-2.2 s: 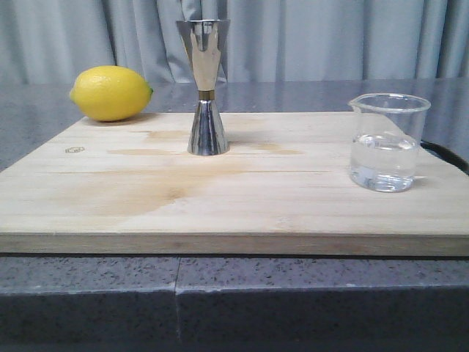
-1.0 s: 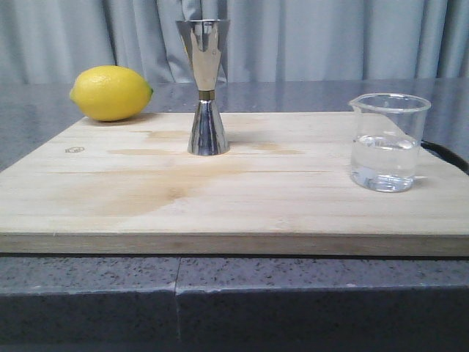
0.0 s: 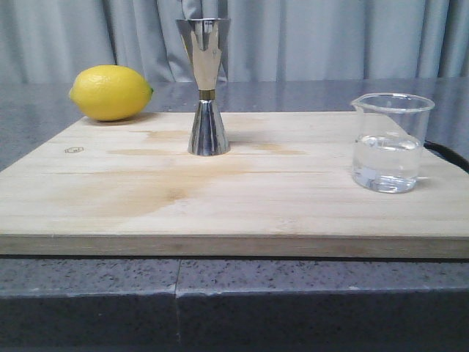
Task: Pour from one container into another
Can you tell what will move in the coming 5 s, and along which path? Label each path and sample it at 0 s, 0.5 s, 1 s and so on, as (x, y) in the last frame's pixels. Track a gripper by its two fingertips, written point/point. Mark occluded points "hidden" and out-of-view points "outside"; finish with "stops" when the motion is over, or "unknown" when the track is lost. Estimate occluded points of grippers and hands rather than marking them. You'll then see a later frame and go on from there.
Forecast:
robot's left gripper: outside outside (89, 55)/(107, 66) (111, 87)/(155, 111) (131, 68)/(180, 93) (129, 63)/(178, 87) (131, 67)/(178, 91) (131, 67)/(178, 91) (131, 67)/(178, 91) (139, 82)/(189, 101) (179, 81)/(234, 96)
robot's right gripper: outside outside outside outside (449, 127)/outside (418, 152)/(453, 139) (377, 198)/(416, 180) (366, 188)/(411, 169) (356, 186)/(404, 168) (346, 178)/(395, 163) (345, 178)/(394, 163)

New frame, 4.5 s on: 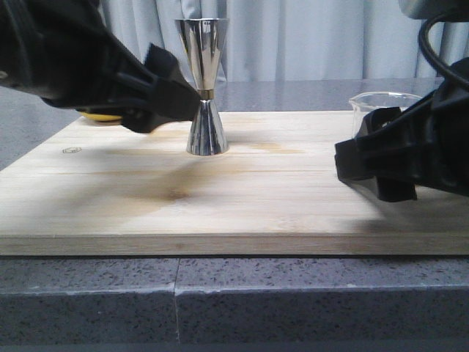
steel double-cone jigger: (206, 87) (209, 87) (212, 86) (215, 86) (215, 71) (221, 38) (221, 39) (223, 40) (224, 41) (226, 45) (230, 50)
small clear glass beaker: (385, 141) (385, 141) (385, 141) (385, 141) (385, 141) (391, 139) (391, 137) (388, 135) (382, 116) (372, 54) (362, 0)
robot's left gripper: (139, 82)/(189, 101) (179, 81)/(234, 96) (203, 92)/(241, 99) (220, 91)/(234, 93) (221, 79)/(234, 81) (226, 40)/(239, 40) (227, 42)/(239, 42) (229, 42)/(241, 42) (229, 43)/(242, 44) (232, 47)/(245, 47) (237, 52)/(250, 53)
robot's right gripper: (346, 178)/(395, 163) (345, 178)/(394, 163) (345, 178)/(394, 163) (345, 178)/(394, 162) (346, 176)/(394, 161) (350, 173)/(400, 159) (346, 171)/(396, 158) (349, 169)/(389, 159) (330, 144)/(369, 134) (318, 71)/(357, 60) outside

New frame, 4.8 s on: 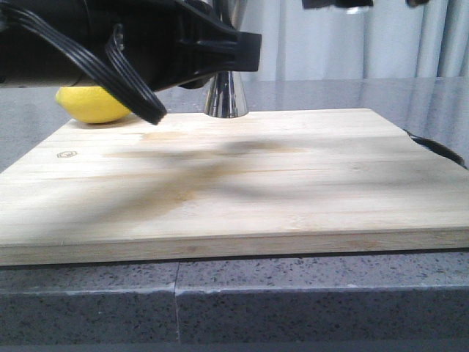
steel double-cone jigger: (228, 48) (234, 52) (240, 56) stops
robot's left gripper: (233, 50)/(246, 51) (245, 57)/(257, 59) (248, 57)/(260, 59) stops
robot's right gripper: (307, 5)/outside outside outside outside outside outside outside outside outside outside outside

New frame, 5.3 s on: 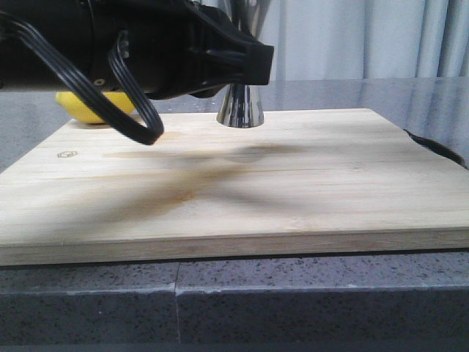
steel double-cone jigger: (243, 57) (243, 57) (243, 57) (243, 57) (243, 57) (243, 57) (243, 57) (245, 60) (249, 65) (253, 71) (254, 70)
robot's left gripper: (251, 57)/(263, 59) (251, 57)/(263, 59) (251, 57)/(263, 59) (251, 57)/(263, 59) (251, 57)/(263, 59) (251, 57)/(263, 59) (251, 57)/(263, 59) (251, 57)/(263, 59) (252, 67)/(264, 69) (259, 96)/(271, 99) (261, 74)/(273, 76)

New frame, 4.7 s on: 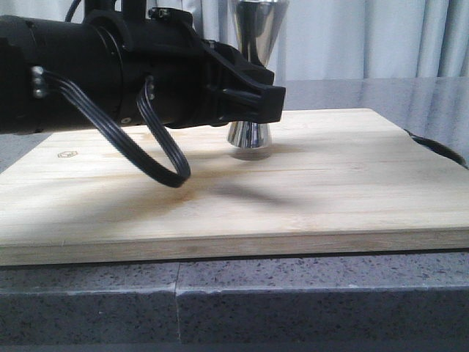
steel double-cone jigger: (254, 73) (255, 67) (255, 61) (256, 58) (260, 59) (267, 58) (274, 60) (274, 60) (276, 62) (279, 64) (280, 64)
robot's left gripper: (260, 83)/(272, 85) (261, 66)/(274, 67) (262, 65)/(274, 67) (262, 65)/(274, 66) (269, 65)/(282, 67) (271, 65)/(284, 67) (279, 67)/(292, 70) (280, 68)/(292, 70) (283, 70)/(295, 72) (283, 73)/(296, 75) (286, 73)/(299, 76)

